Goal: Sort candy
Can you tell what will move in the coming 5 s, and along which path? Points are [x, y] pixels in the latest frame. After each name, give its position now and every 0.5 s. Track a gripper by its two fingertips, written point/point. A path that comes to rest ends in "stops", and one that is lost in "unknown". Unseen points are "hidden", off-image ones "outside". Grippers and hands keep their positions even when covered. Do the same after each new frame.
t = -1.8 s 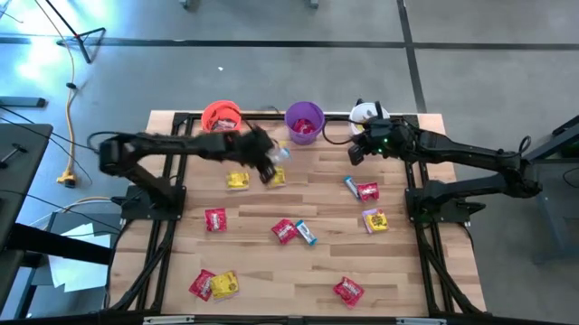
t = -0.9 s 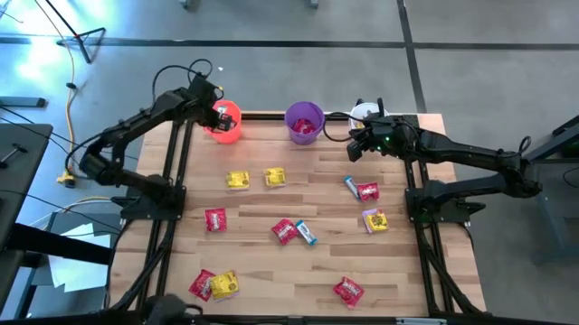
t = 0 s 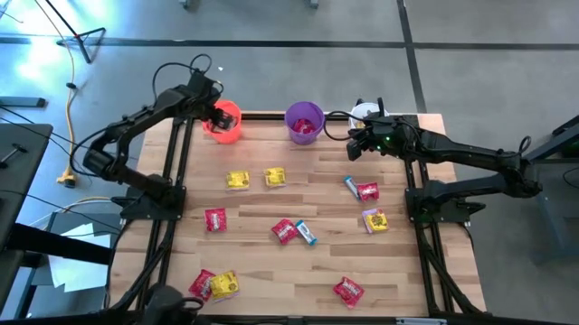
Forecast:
red candy packet: [368, 191] [368, 191] [368, 191] [368, 191] [368, 191] [365, 187] [342, 148] [321, 123] [307, 117] [304, 119] [305, 122]
robot's left gripper: [216, 115]/[222, 118] [222, 119]/[225, 121] [230, 146]/[230, 146] [248, 167]/[248, 167] [250, 167]/[250, 167] [250, 167]/[250, 167] [249, 164]/[249, 164] [249, 163]/[249, 163] [250, 161]/[250, 161] [252, 164]/[252, 164] [260, 178]/[261, 179]
robot's right gripper: [349, 132]/[350, 131] [347, 134]/[348, 133] [347, 134]/[348, 133] [354, 165]/[356, 163] [371, 195]/[379, 191] [373, 192]/[374, 191] [346, 148]/[346, 148] [316, 124]/[316, 124] [308, 123]/[308, 123] [306, 120]/[312, 117] [324, 120]/[325, 120]

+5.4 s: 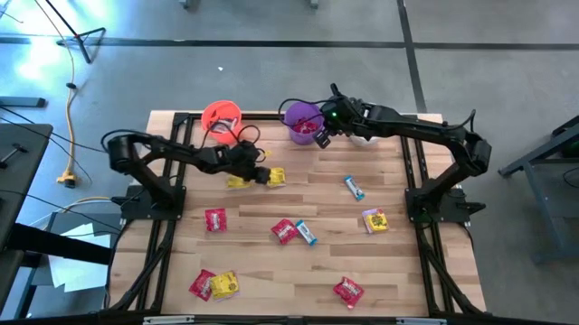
yellow candy packet: [275, 177] [282, 169] [286, 155] [286, 147] [287, 148] [288, 148] [312, 127] [365, 113] [370, 120] [370, 124] [370, 126]
robot's left gripper: [265, 177]/[270, 179] [275, 173]/[275, 173] [283, 149]/[283, 149] [281, 146]/[281, 146] [283, 148]/[283, 148] [283, 147]/[283, 147] [281, 145]/[282, 148] [279, 142]/[280, 146] [276, 148]/[277, 152] [275, 151]/[277, 155] [255, 172]/[255, 175]
robot's right gripper: [324, 122]/[324, 122] [315, 135]/[315, 135] [293, 163]/[294, 162] [288, 150]/[295, 144] [290, 149]/[295, 143] [289, 147]/[290, 147] [310, 126]/[311, 125] [369, 114]/[369, 114] [372, 118]/[373, 118] [369, 112]/[375, 112] [356, 112]/[357, 112]

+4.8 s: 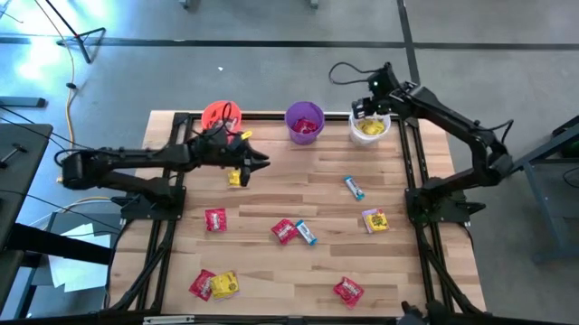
red candy packet: [215, 219] [215, 219] [215, 219] [216, 219] [217, 219] [230, 204] [253, 152] [283, 114] [303, 112] [306, 120] [306, 124]
robot's left gripper: [269, 159]/[270, 163] [234, 197]/[235, 198] [209, 219]/[212, 221] [204, 224]/[214, 226] [208, 226]/[216, 226] [228, 214]/[228, 214] [253, 157]/[253, 157] [285, 112]/[286, 113] [306, 118]/[306, 118] [304, 117]/[308, 118] [297, 125]/[298, 126]
robot's right gripper: [365, 106]/[372, 104] [344, 127]/[345, 127] [347, 134]/[347, 134] stops

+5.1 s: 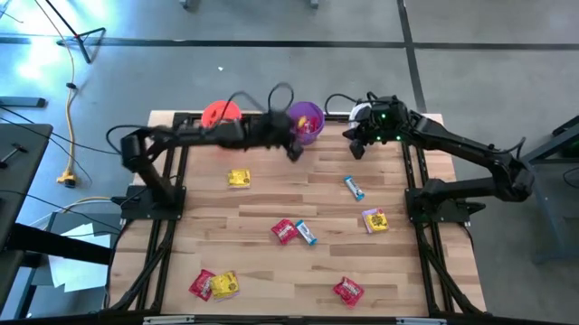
blue and white candy bar: [306, 232] [306, 232] [306, 232] [302, 229] [292, 222] [283, 216] [275, 211] [272, 203] [263, 174] [232, 122] [223, 122]
robot's left gripper: [298, 135]/[299, 135] [275, 169]/[275, 169] [255, 183]/[255, 183] [251, 188]/[251, 188] [247, 197]/[247, 197] [262, 204]/[264, 207] [266, 204]/[268, 206] [268, 200]/[268, 200] [260, 173]/[260, 173] [224, 122]/[224, 122] [209, 120]/[209, 120]
robot's right gripper: [343, 135]/[343, 135] [332, 169]/[332, 169] [319, 228]/[323, 222] [307, 244]/[315, 235] [308, 234]/[308, 233] [284, 219]/[284, 218] [280, 216]/[280, 215] [277, 215]/[279, 211] [276, 204]/[284, 192] [277, 199]/[285, 186] [277, 190]/[285, 179]

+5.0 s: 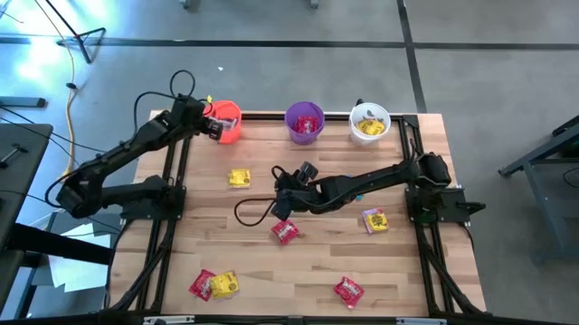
yellow and purple candy packet: [375, 220] [375, 220] [375, 220] [375, 220] [375, 220] [375, 220] [375, 220] [375, 220] [374, 219] [364, 213] [365, 162]
robot's left gripper: [209, 120]/[209, 120] [206, 119]/[213, 121] [208, 117]/[210, 117] [214, 125]/[214, 125] [241, 154]/[241, 154] [243, 174]/[243, 174] stops
robot's right gripper: [277, 190]/[285, 179] [273, 190]/[282, 178] [285, 187]/[286, 186] [287, 184]/[287, 184] [279, 188]/[279, 188] [295, 203]/[295, 203] [355, 225]/[355, 225] [372, 229]/[380, 225] [372, 229]/[378, 225] [362, 226]/[362, 226] [344, 164]/[344, 164]

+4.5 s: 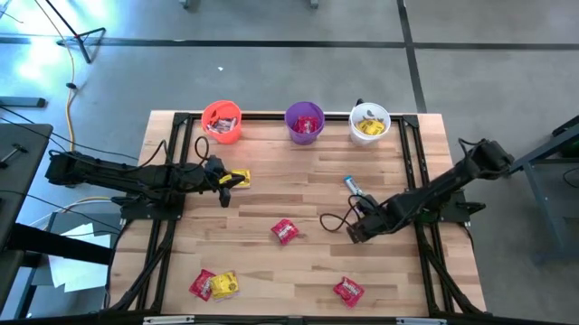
yellow and purple candy packet: [364, 213] [365, 162] [367, 112] [370, 122] stops
red candy packet: [348, 291] [348, 291] [348, 291] [348, 291] [348, 291] [348, 291] [348, 291] [348, 291] [348, 291] [335, 281] [314, 264]
robot's left gripper: [245, 178]/[245, 178] [245, 178]/[245, 178] [245, 179]/[245, 179] [245, 179]/[245, 179] [245, 178]/[245, 178] [245, 178]/[245, 178] [245, 178]/[245, 178] [245, 179]/[245, 179] [245, 180]/[245, 180] [245, 180]/[245, 180] [249, 192]/[249, 193]
robot's right gripper: [362, 226]/[362, 226] [344, 164]/[344, 164] [363, 120]/[363, 120] [363, 121]/[368, 120] [343, 150]/[344, 150] [341, 239]/[342, 238] [352, 282]/[358, 276] [349, 287]/[358, 278] [352, 298]/[360, 288] [350, 292]/[350, 292] [317, 263]/[317, 263]

